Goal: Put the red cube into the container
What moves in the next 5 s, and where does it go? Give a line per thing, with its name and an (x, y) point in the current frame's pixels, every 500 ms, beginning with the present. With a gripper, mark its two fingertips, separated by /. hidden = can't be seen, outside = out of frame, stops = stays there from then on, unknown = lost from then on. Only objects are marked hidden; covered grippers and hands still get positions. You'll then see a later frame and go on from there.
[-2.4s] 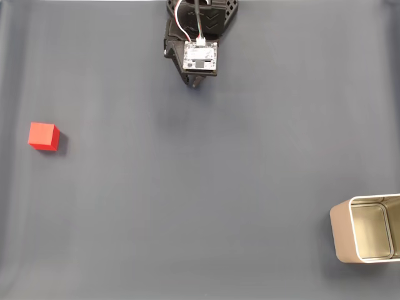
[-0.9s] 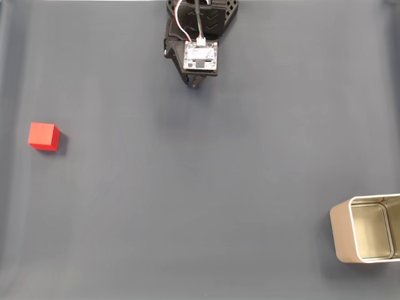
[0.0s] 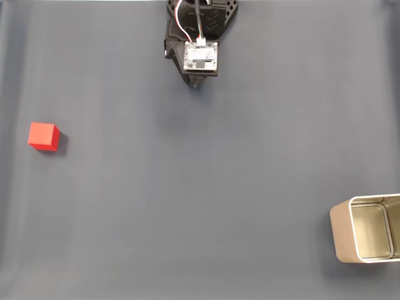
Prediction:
gripper: (192, 81)/(192, 81) (190, 103)/(190, 103) (166, 89)/(166, 89) (106, 92)/(106, 92) (36, 95)/(46, 101) (22, 112)/(64, 127) (12, 124)/(62, 140) (15, 132)/(64, 149) (34, 136)/(80, 153) (30, 139)/(69, 154) (31, 140)/(45, 146)

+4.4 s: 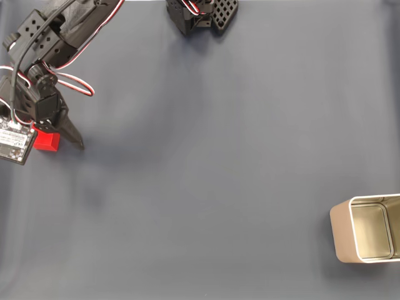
red cube: (44, 136) (38, 135) (59, 144) (210, 178) (324, 201) (383, 214) (391, 222) (391, 222) (384, 222) (358, 228) (358, 228)
gripper: (31, 138)/(74, 155) (30, 139)/(44, 145) (54, 151)/(68, 156) (184, 196)/(201, 196) (321, 213)/(341, 207) (376, 229)/(394, 221) (383, 236)/outside (382, 235)/(399, 227) (383, 235)/outside (387, 234)/outside (389, 235)/outside

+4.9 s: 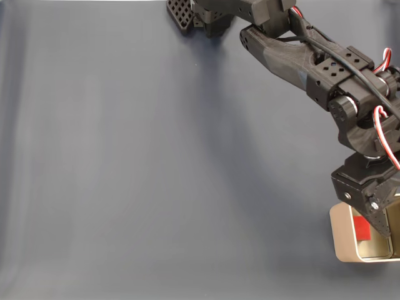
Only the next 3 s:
gripper: (389, 235)/outside (382, 231)/(395, 223) (285, 207)/(285, 206) (199, 135)/(199, 135) (184, 106)/(184, 106) (190, 85)/(190, 85) (191, 77)/(191, 77)

